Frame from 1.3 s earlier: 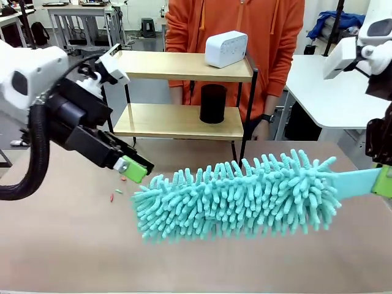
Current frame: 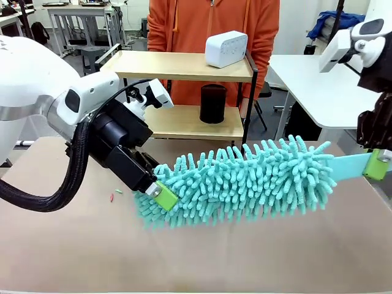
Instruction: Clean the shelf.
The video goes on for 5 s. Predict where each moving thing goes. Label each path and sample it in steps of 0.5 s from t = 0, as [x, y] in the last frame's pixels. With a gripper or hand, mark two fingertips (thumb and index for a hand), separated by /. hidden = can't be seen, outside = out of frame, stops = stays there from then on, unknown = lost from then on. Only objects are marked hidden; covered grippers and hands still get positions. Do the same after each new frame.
turquoise microfiber duster: [261, 181] [261, 181] [262, 182] [262, 183] [256, 187] [206, 157] [146, 118] [7, 23] [10, 62] [15, 84] [17, 92]
hand on the left: outside outside outside outside outside outside outside [159, 118]/[156, 125] [142, 112]/[140, 120] [97, 98]/[100, 108] [65, 75]/[63, 80]
robot's left gripper: [174, 208]/[186, 198] [185, 211]/[188, 208] [187, 212]/[188, 211] [186, 213]/[188, 211] [180, 217]/[182, 214] [141, 222]/[146, 219] [58, 171]/[68, 171] outside outside outside outside
robot's right gripper: [364, 177]/[369, 179] [364, 177]/[370, 179] [366, 178]/[371, 179] [363, 176]/[376, 179] [356, 162]/[391, 163] [355, 143]/[378, 115] [344, 166]/[355, 134] [349, 154]/[363, 121] stops

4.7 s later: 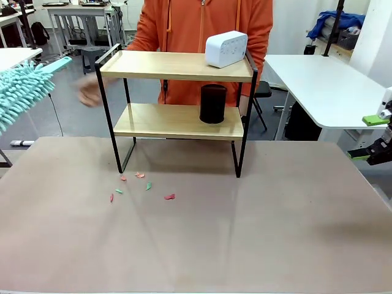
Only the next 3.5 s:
turquoise microfiber duster: [17, 92] [17, 92] [19, 94] [64, 48] [145, 26] [181, 31] stops
hand on the left: [80, 92]/[84, 103] [55, 64]/[48, 64] [56, 62]/[50, 64] [89, 53]/[85, 56] [145, 66]/[149, 72] [172, 79]/[180, 85] [175, 79]/[182, 85] [178, 79]/[184, 85]
robot's left gripper: outside outside outside outside/[4, 137] [48, 144]/[58, 169] [63, 151]/[70, 175] stops

